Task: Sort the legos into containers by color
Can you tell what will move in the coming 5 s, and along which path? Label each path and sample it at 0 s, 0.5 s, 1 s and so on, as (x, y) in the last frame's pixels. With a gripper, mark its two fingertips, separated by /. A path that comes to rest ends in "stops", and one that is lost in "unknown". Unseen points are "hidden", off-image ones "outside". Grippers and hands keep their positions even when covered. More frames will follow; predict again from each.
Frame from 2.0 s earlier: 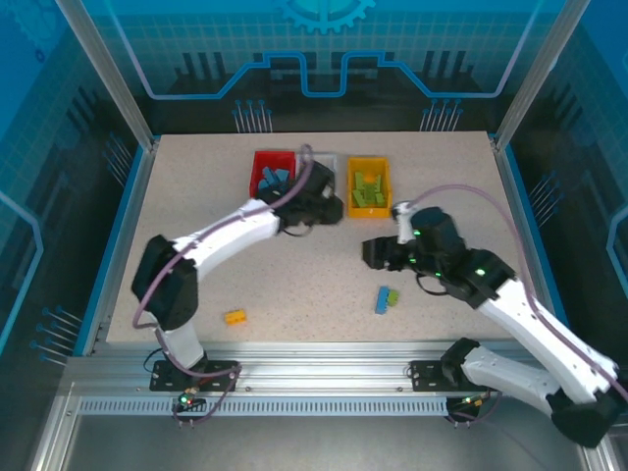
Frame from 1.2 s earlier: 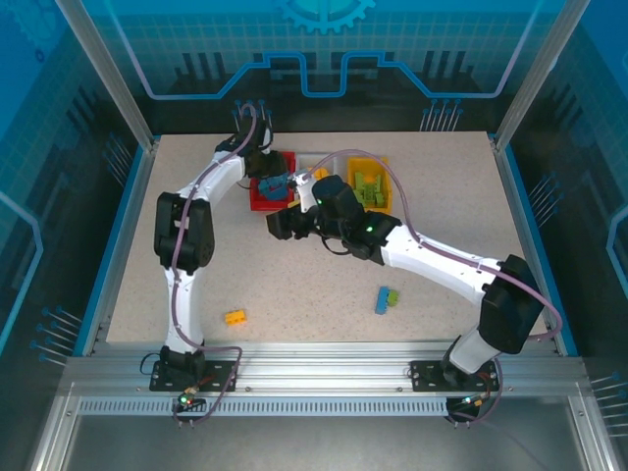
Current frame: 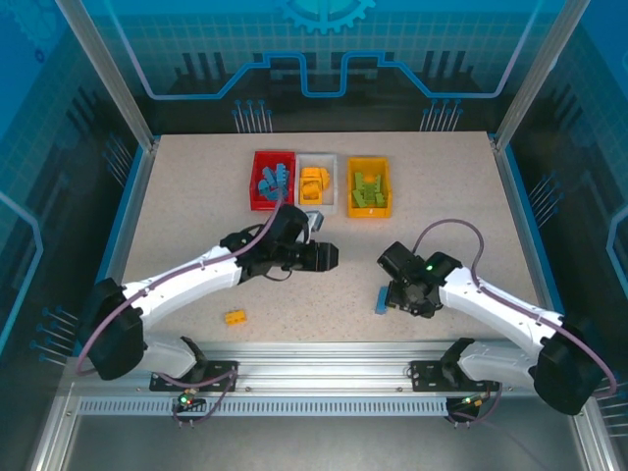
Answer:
small green lego brick: hidden hidden (394, 301) hidden hidden hidden (369, 179) stops
blue lego brick: (382, 299) (378, 294) (374, 289) (373, 288) (373, 288) (373, 288) (373, 288) (373, 288) hidden hidden (272, 184)
robot's left gripper: (320, 257)/(336, 257) (322, 262)/(338, 262) (325, 268)/(342, 269) (324, 249)/(341, 249) (320, 208)/(338, 207) (328, 208)/(345, 207) (351, 242)/(369, 250) (365, 283)/(380, 301) (366, 286)/(373, 295) (338, 235)/(347, 240) (264, 180)/(273, 178)
robot's right gripper: (395, 300)/(416, 306) (381, 305)/(403, 310) (390, 296)/(401, 300) (386, 248)/(393, 250) (363, 179)/(370, 180) (359, 174)/(373, 175) (376, 172)/(397, 174) (418, 254)/(442, 261) (411, 264)/(432, 271) (370, 257)/(390, 257) (307, 216)/(325, 213)

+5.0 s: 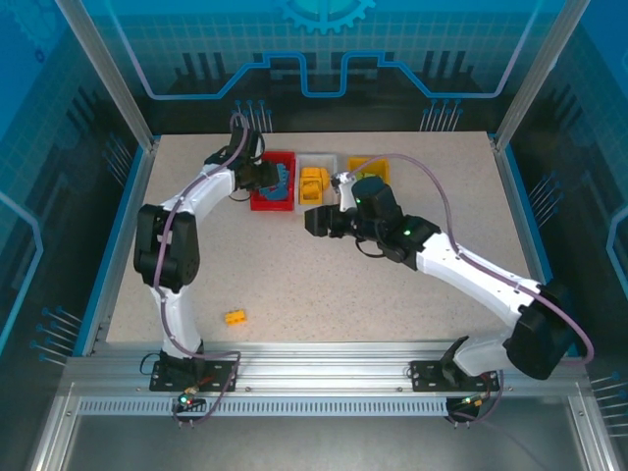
yellow lego brick: (234, 317) (234, 317) (234, 317) (234, 317) (234, 318) (234, 316) hidden hidden hidden (369, 185) (368, 182)
robot's left gripper: (264, 180)/(273, 178) (265, 182)/(280, 177) (249, 168)/(265, 159) (191, 256)/(206, 243) (180, 276)/(195, 261) (180, 276)/(195, 262) (226, 252)/(241, 240) (313, 208)/(330, 201) (329, 201)/(346, 195) stops
robot's right gripper: (306, 216)/(325, 212) (298, 208)/(317, 206) (297, 239)/(316, 227) (254, 342)/(259, 311) (236, 331)/(241, 308) (235, 323)/(237, 314) (290, 243)/(296, 238) (363, 181)/(371, 181) (367, 176)/(378, 176) (365, 178)/(380, 178) (358, 179)/(373, 178)

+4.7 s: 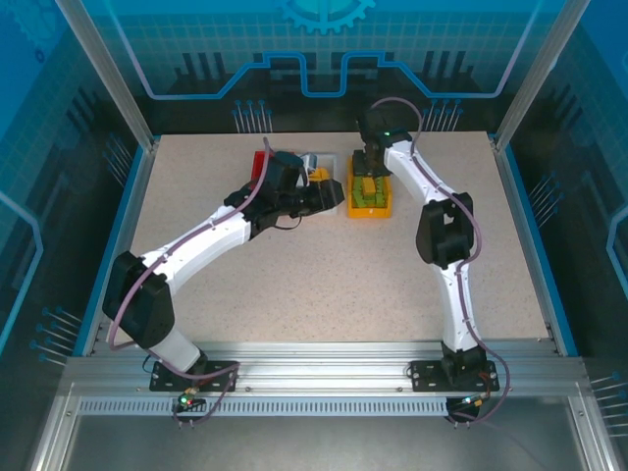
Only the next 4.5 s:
yellow lego brick: (369, 185) (368, 180) (367, 175) hidden (322, 186) (326, 196) stops
robot's left gripper: (326, 200)/(342, 194) (325, 201)/(342, 196) (325, 201)/(342, 196) (313, 205)/(330, 199) (290, 206)/(308, 199) (282, 209)/(301, 202) (211, 216)/(235, 198) (178, 256)/(206, 232) (181, 236)/(213, 224) (195, 230)/(228, 225)
robot's right gripper: (360, 171)/(376, 171) (359, 183)/(373, 182) (363, 183)/(371, 182) (343, 161)/(351, 160) (313, 182)/(324, 180) (311, 170)/(328, 167) (384, 205)/(422, 202) (446, 243)/(484, 254) (423, 223)/(458, 226) (412, 221)/(446, 220)

